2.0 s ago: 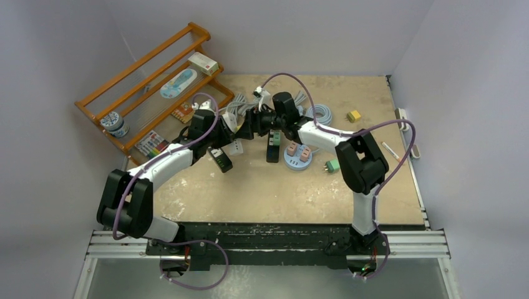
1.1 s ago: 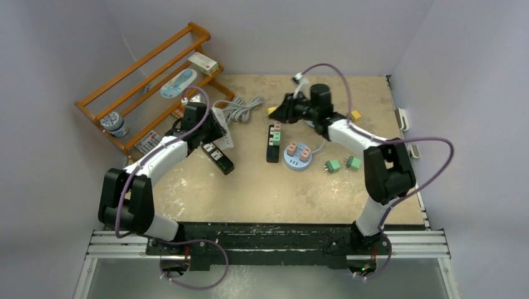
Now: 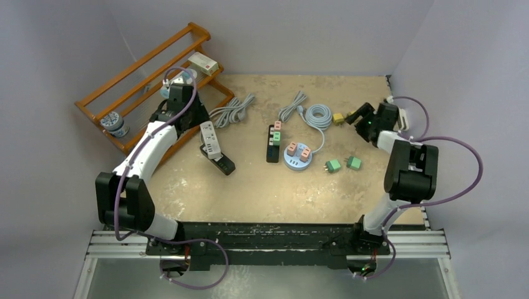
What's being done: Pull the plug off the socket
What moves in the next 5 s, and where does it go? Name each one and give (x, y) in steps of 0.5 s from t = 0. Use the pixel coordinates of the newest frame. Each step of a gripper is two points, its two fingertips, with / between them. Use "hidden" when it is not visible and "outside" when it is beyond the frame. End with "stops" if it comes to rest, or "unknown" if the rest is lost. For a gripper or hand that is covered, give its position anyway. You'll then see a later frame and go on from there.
black power strip: (274, 143) (274, 143) (274, 143) (256, 130) (245, 124) (235, 127) (229, 129) (228, 128) (234, 128) (239, 128) (241, 129)
green plug: (276, 138) (276, 138) hidden hidden (250, 115) (300, 112) (333, 117) (335, 134) (336, 142) stops
pink plug: (277, 126) (277, 126) hidden hidden (248, 103) (240, 110) (234, 113) (235, 112) (243, 111) (250, 112) (250, 114)
robot's left gripper: (193, 122)/(206, 116) (197, 120)/(210, 115) (198, 126)/(211, 120) (222, 133)/(234, 127) (246, 131)/(252, 127) (233, 138)/(238, 134) (231, 136)/(235, 132) (230, 134)/(234, 130) (234, 134)/(239, 131) (241, 133)/(246, 131) (240, 137)/(246, 135)
robot's right gripper: (345, 119)/(356, 130) (268, 112)/(285, 112) (271, 141)/(282, 140) (265, 134)/(270, 134) (248, 120)/(252, 119) (249, 111)/(253, 109) (338, 147)/(341, 150) (335, 151)/(342, 158) (311, 115)/(326, 119) (247, 116)/(259, 115) (246, 111)/(248, 111)

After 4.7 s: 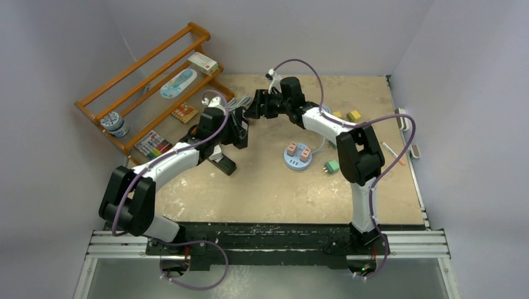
white power strip: (212, 143) (212, 143) (190, 151) stops
black power strip: (240, 129) (241, 130) (214, 132) (212, 135) (210, 139) stops
pink plug: (250, 113) (250, 115) (270, 103) (268, 168) (266, 181) stops
round blue socket: (298, 157) (298, 157) (298, 157) (298, 157) (298, 157) (298, 157) (298, 157) (299, 159) (290, 150) (267, 130) (261, 126)
pink plug: (305, 154) (305, 154) (305, 154) (305, 154) hidden (305, 154) (305, 155) (307, 156) (298, 147) (278, 126) (273, 124)
robot's left gripper: (240, 133)/(246, 132) (238, 137)/(245, 135) (214, 137)/(219, 134) (206, 141)/(216, 135) (190, 127)/(205, 120) (190, 119)/(209, 111) (192, 117)/(211, 109) (193, 119)/(213, 111) (202, 132)/(222, 124) (231, 138)/(249, 131) (244, 137)/(260, 130)
robot's right gripper: (245, 114)/(256, 113) (248, 111)/(252, 111) (267, 96)/(271, 95) (261, 167)/(265, 166) (257, 181)/(266, 175) (262, 137)/(278, 130) (284, 149)/(299, 146) (284, 151)/(297, 148) (281, 147)/(290, 145) (256, 118)/(263, 116) (250, 116)/(257, 114)

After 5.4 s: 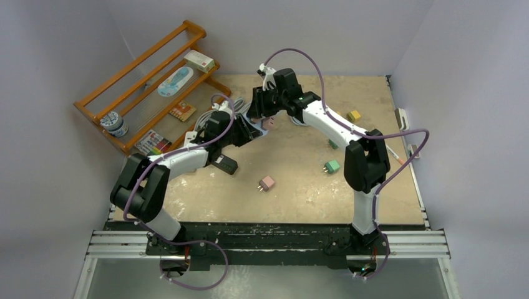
round blue socket: (256, 125) (249, 126) (239, 126) (235, 124) (232, 122) (230, 122) (225, 118) stops
pink plug: hidden hidden (272, 141) (272, 156) (270, 167) (265, 169) stops
pink plug: (269, 123) (261, 127) (252, 126) (249, 124) (246, 123) (243, 123) (239, 120) (236, 118) (236, 120) stops
coiled light blue cable: (301, 115) (298, 114) (293, 111) (291, 111) (289, 111) (286, 112) (279, 116) (274, 116) stops
robot's left gripper: (256, 135)/(260, 133) (249, 139)/(253, 136) (240, 137)/(245, 134) (235, 136)/(240, 133) (233, 135)/(238, 132) (231, 135)/(236, 132) (224, 128)/(230, 126) stops
robot's right gripper: (247, 115)/(253, 113) (247, 117)/(253, 114) (265, 137)/(271, 135) (269, 165)/(274, 163) (261, 161)/(264, 160) (253, 158)/(264, 152) (245, 117)/(259, 110) (242, 108)/(255, 107) (234, 116)/(245, 117) (228, 119)/(236, 121) (228, 122)/(232, 123)

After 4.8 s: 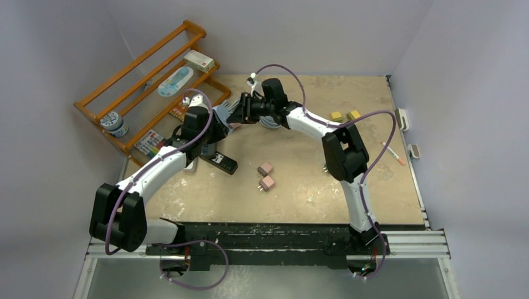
round blue socket: (222, 118) (222, 119) (225, 118) (232, 112) hidden hidden hidden hidden hidden hidden hidden
pink plug: (235, 123) (235, 123) (238, 123) (244, 118) (262, 146) (266, 155) (265, 155) (267, 156) (269, 151) (270, 148) hidden
coiled light blue cable: (272, 116) (271, 116) (270, 116) (274, 115) (260, 119) (255, 119) stops
robot's left gripper: (222, 131)/(227, 129) (223, 132)/(228, 130) (222, 132)/(227, 130) (229, 122)/(234, 120) (199, 128)/(205, 124) (199, 130)/(206, 127) (194, 135)/(211, 128) (177, 130)/(201, 121) (174, 126)/(199, 117) (176, 127)/(201, 118) (180, 127)/(205, 119)
robot's right gripper: (228, 122)/(232, 123) (229, 123)/(234, 123) (228, 123)/(233, 122) (240, 111)/(245, 110) (258, 104)/(258, 104) (275, 151)/(275, 151) (266, 151)/(280, 148) (258, 155)/(271, 149) (263, 150)/(271, 147) (262, 147)/(279, 142) (263, 170)/(278, 164)

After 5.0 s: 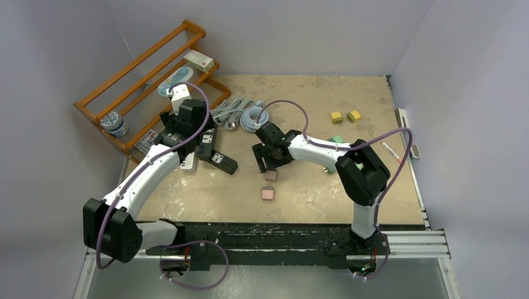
pink plug: (268, 193) (268, 193) (268, 193) (268, 193) (268, 193) (266, 195) (269, 183) (271, 149) (272, 139) (270, 141) (266, 140)
pink plug: (270, 174) (273, 178) (279, 158) (279, 148) hidden (280, 147) hidden (280, 147) stops
robot's right gripper: (263, 170)/(278, 165) (267, 176)/(275, 174) (281, 152)/(290, 152) (271, 145)/(286, 143) (265, 146)/(282, 142) (259, 191)/(274, 186) (262, 193)/(270, 190) (267, 132)/(276, 131) (267, 137)/(275, 135) (263, 135)/(277, 132) (308, 120)/(325, 124)

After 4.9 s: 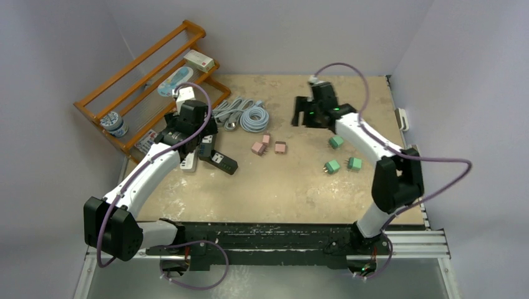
green plug: (336, 142) (336, 142) (334, 144) (329, 148) (328, 148) (326, 149) (326, 149) (326, 149) (321, 146) stops
green plug: (332, 166) (332, 166) (332, 166) (332, 166) (332, 166) (332, 166) (332, 166) (332, 166) (326, 170) (326, 169) (316, 188)
green plug: (354, 164) (354, 164) (354, 164) (354, 164) (354, 164) (354, 164) (354, 164) (354, 164) (324, 158) (315, 157) (314, 157)
robot's right gripper: (293, 122)/(310, 124) (327, 127)/(338, 131) (338, 134)/(348, 139) (311, 133)/(318, 137) (321, 121)/(333, 128) (367, 153)/(379, 173) (365, 159)/(371, 172) (361, 155)/(365, 165) (329, 152)/(333, 161) (320, 142)/(326, 151) (325, 169)/(331, 177)

